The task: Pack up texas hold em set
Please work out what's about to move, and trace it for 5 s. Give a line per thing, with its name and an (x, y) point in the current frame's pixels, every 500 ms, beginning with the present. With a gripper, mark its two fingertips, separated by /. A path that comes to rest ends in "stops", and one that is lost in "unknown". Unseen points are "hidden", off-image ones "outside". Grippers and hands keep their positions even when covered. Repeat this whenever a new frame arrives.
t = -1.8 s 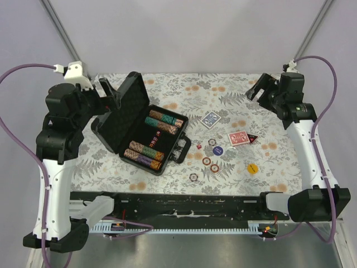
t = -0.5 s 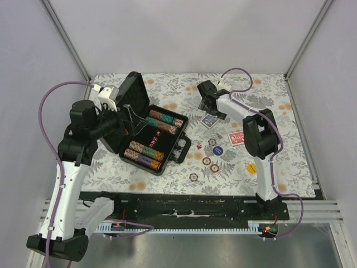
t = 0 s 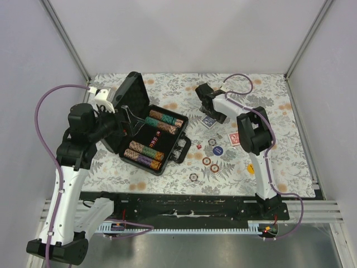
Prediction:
blue card deck: (210, 120) (206, 121) hidden (162, 138) (162, 141) (161, 143) (162, 143) stops
robot's left gripper: (128, 118)/(144, 121) (126, 119)/(142, 122) (118, 122)/(136, 123) (109, 126)/(127, 126) (109, 129)/(128, 129) stops
robot's right gripper: (209, 113)/(222, 121) (206, 114)/(217, 119) (173, 107)/(187, 111) (164, 123)/(177, 126) (163, 129)/(175, 132) (162, 134)/(174, 137) (161, 132)/(176, 135) (164, 130)/(170, 130) (166, 132)/(171, 133) (163, 132)/(173, 130) (161, 136)/(169, 132)

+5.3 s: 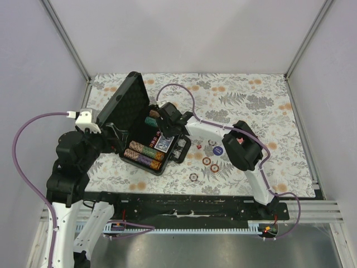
red card deck: (239, 138) (239, 138) (239, 138) (239, 138) (239, 138) (239, 138) (228, 133) (215, 126) hidden hidden hidden
robot's left gripper: (108, 131)/(127, 131) (109, 131)/(128, 131) (109, 131)/(128, 131) (114, 132)/(132, 131) (115, 132)/(132, 131) (115, 132)/(132, 131) (115, 132)/(132, 131) (113, 134)/(131, 133) (106, 139)/(124, 139) (103, 143)/(122, 143) (103, 143)/(122, 143)
robot's right gripper: (162, 137)/(169, 134) (160, 138)/(170, 134) (167, 125)/(181, 122) (221, 126)/(237, 134) (237, 130)/(247, 143) (239, 132)/(247, 145) (238, 131)/(244, 141) (192, 108)/(203, 115) (155, 119)/(168, 124) (148, 121)/(160, 126) (145, 125)/(157, 130)

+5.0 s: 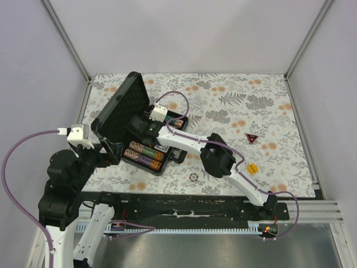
robot's left gripper: (103, 143)/(122, 143) (103, 144)/(122, 143) (103, 144)/(122, 143) (103, 144)/(122, 143) (107, 144)/(126, 143) (131, 141)/(144, 137) (138, 139)/(151, 134) (138, 137)/(146, 134) (139, 140)/(145, 138) (142, 139)/(143, 138) (141, 136)/(145, 134)
robot's right gripper: (145, 125)/(157, 130) (143, 129)/(155, 133) (142, 129)/(153, 133) (140, 128)/(154, 134) (143, 121)/(158, 126) (182, 122)/(196, 126) (193, 130)/(206, 135) (198, 132)/(205, 135) (200, 134)/(207, 137) (202, 135)/(208, 137) (203, 134)/(211, 137)

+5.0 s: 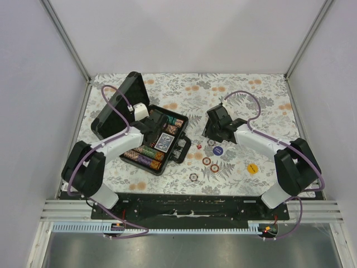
red die: (199, 146) (199, 146) (199, 146) (199, 146) hidden hidden hidden hidden hidden hidden (157, 136)
robot's left gripper: (142, 135)/(146, 133) (145, 129)/(154, 126) (142, 125)/(158, 124) (139, 124)/(156, 124) (134, 126)/(151, 125) (120, 135)/(138, 133) (112, 144)/(129, 141) (115, 145)/(131, 142) (115, 145)/(132, 142) (115, 145)/(132, 142) (118, 146)/(137, 144)
robot's right gripper: (204, 134)/(212, 137) (207, 140)/(218, 142) (194, 146)/(202, 144) (196, 147)/(200, 145) (190, 139)/(193, 139) (159, 128)/(162, 129) (154, 130)/(157, 131) (157, 133)/(160, 134) (155, 133)/(160, 135) (154, 131)/(163, 134) (178, 125)/(196, 129)

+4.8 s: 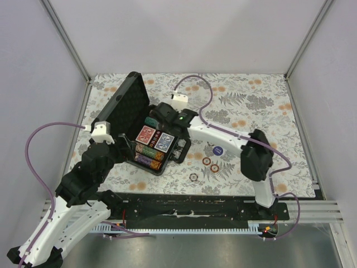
robot's left gripper: (117, 145)/(135, 143) (120, 147)/(139, 145) (123, 147)/(141, 146) (124, 147)/(142, 146) (134, 138)/(152, 138) (139, 130)/(157, 131) (138, 130)/(155, 129) stops
robot's right gripper: (164, 124)/(181, 127) (202, 140)/(221, 142) (210, 150)/(227, 152) (215, 148)/(232, 153) (222, 146)/(239, 153) (225, 147)/(241, 154) (224, 151)/(237, 157) (224, 151)/(237, 156) (226, 149)/(241, 156) stops

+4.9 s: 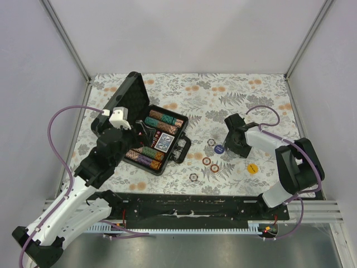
clear dealer button: (230, 151) hidden hidden (163, 142) stops
robot's left gripper: (136, 130)/(154, 129) (134, 130)/(152, 130) (127, 130)/(145, 129) stops
robot's right gripper: (227, 150)/(240, 156) (215, 144)/(226, 148) (165, 131)/(176, 129) (160, 140)/(171, 136) (160, 143)/(173, 138) (171, 135)/(186, 131) (208, 138)/(223, 138) (211, 145)/(225, 147) (211, 145)/(226, 147) (231, 138)/(248, 143) (247, 132)/(265, 137)

